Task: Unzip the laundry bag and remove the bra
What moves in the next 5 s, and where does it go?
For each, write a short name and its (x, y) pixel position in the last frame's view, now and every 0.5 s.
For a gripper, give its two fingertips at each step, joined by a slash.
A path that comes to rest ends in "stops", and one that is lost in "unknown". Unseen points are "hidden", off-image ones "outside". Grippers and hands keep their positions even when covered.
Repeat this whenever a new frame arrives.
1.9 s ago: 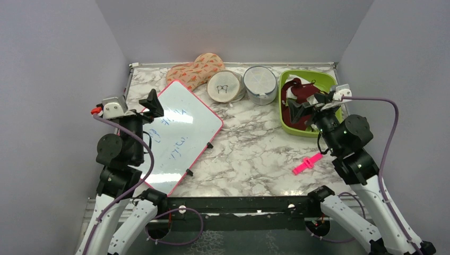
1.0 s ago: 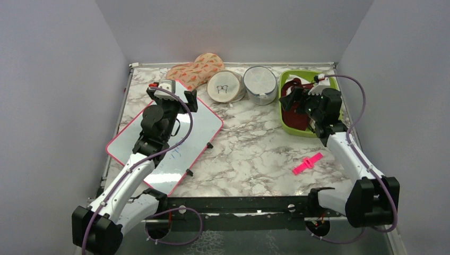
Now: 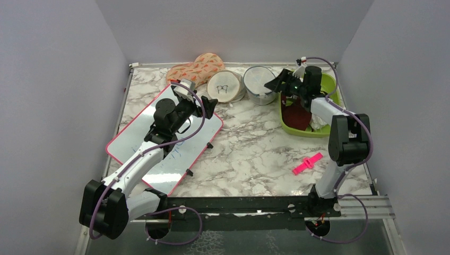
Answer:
white mesh laundry bag with grey trim: (260, 85) (257, 85) (258, 96) (259, 91) (259, 90) (258, 89) (257, 95) (253, 117) (249, 129) (251, 131) (257, 134)
robot's left gripper: (198, 90)/(217, 99) (198, 91)/(218, 99) (206, 94)/(225, 104) (229, 106)/(244, 120) (230, 107)/(247, 123) (231, 109)/(248, 126) (229, 109)/(246, 125) (229, 109)/(246, 126) (243, 128)/(249, 150) (247, 144)/(248, 153) (249, 140)/(249, 141)
robot's right gripper: (265, 85)/(274, 88) (260, 87)/(266, 90) (259, 111)/(261, 113) (262, 124)/(265, 125) (261, 101)/(273, 107) (257, 93)/(265, 101) (257, 95)/(259, 98) (255, 114)/(256, 114) (257, 140)/(257, 140) (257, 140)/(257, 140) (259, 134)/(263, 134)

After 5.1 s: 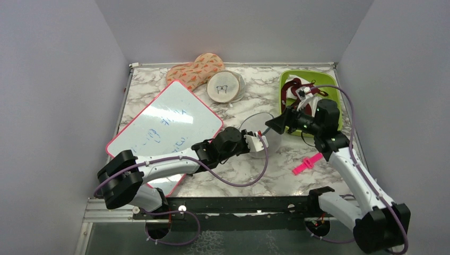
white mesh laundry bag with grey trim: (259, 135) (257, 132) (256, 132) (256, 132) (256, 132) (256, 132) (256, 132) (250, 132) (245, 135) (243, 138) (243, 138)
robot's left gripper: (251, 137)/(251, 138) (247, 127)/(248, 128) (250, 129)/(250, 130) (250, 130)/(251, 131) (250, 129)/(250, 131) (250, 130)/(250, 131) (249, 129)/(250, 130) (241, 126)/(242, 128) (238, 133)/(238, 135) (230, 131)/(242, 144) (247, 129)/(262, 134)
robot's right gripper: (267, 122)/(274, 119) (267, 140)/(272, 132) (256, 140)/(258, 131) (254, 130)/(256, 125) (254, 129)/(255, 126) (254, 127)/(254, 125) (259, 123)/(259, 122) (266, 114)/(267, 113) (261, 119)/(262, 118) (258, 124)/(259, 124) (257, 126)/(258, 125)

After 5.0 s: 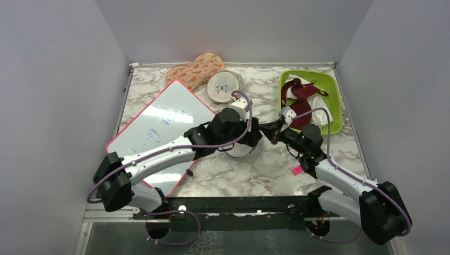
robot's left gripper: (246, 129)/(261, 134) (251, 132)/(256, 134) (249, 133)/(251, 133) (243, 138)/(244, 139) (240, 140)/(241, 141) (238, 140)/(240, 143) (238, 134)/(251, 144) (247, 129)/(260, 136) (251, 130)/(254, 132) (249, 128)/(250, 129) (246, 129)/(247, 131)
robot's right gripper: (257, 125)/(258, 125) (258, 125)/(258, 125) (258, 126)/(258, 125) (254, 121)/(255, 120) (249, 119)/(250, 118) (251, 117)/(251, 116) (253, 123)/(254, 122) (255, 125)/(255, 124) (255, 124)/(256, 124) (255, 124)/(256, 123) (251, 115)/(251, 115)

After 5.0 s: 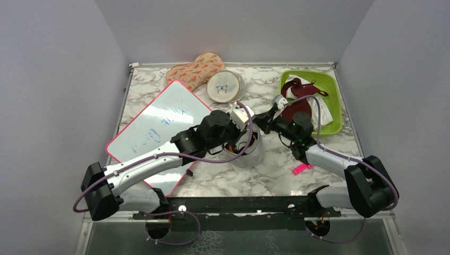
robot's left gripper: (246, 130)/(247, 131) (242, 128)/(243, 129) (237, 128)/(246, 136) (243, 128)/(255, 138) (243, 127)/(256, 136) (248, 127)/(249, 128) (245, 126)/(246, 127) (243, 126)/(244, 127) (247, 123)/(249, 124) (243, 121)/(245, 121) (233, 107)/(235, 107)
robot's right gripper: (251, 116)/(252, 115) (250, 110)/(250, 110) (254, 116)/(255, 115) (254, 122)/(254, 122) (254, 122)/(255, 121) (255, 122)/(255, 121) (254, 117)/(255, 116) (248, 115)/(249, 114) (252, 110)/(263, 103) (262, 124)/(280, 122) (259, 147)/(275, 146)

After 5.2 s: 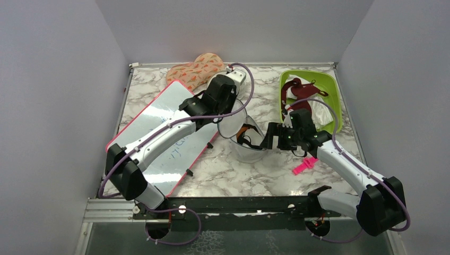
robot's left gripper: (229, 101)/(231, 102) (206, 72)/(227, 80) (221, 131)/(238, 138) (233, 128)/(245, 131) (234, 140)/(243, 142) (239, 144)/(240, 144) (239, 145)/(240, 146) stops
robot's right gripper: (261, 145)/(278, 146) (266, 137)/(284, 138) (261, 133)/(278, 130) (258, 131)/(265, 129) (253, 158)/(257, 156) (249, 139)/(256, 135) (247, 137)/(257, 131) (246, 138)/(258, 129) (245, 142)/(256, 133) (248, 136)/(249, 135) (251, 126)/(251, 126)

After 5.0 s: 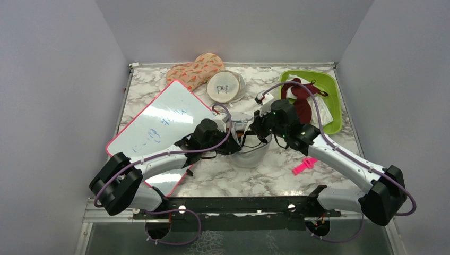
white bra with black straps: (252, 137) (256, 129) (255, 117) (267, 103) (282, 87) (304, 82) (319, 104) stops
robot's right gripper: (250, 126)/(251, 126) (255, 103)/(255, 102) (270, 71)/(271, 71) (293, 38)/(294, 38) (320, 27)/(321, 27) (341, 77)/(342, 77) (317, 93)/(318, 93) (306, 95)/(312, 97) (304, 84)/(321, 88) (254, 120)/(262, 116) (247, 152)/(251, 151)

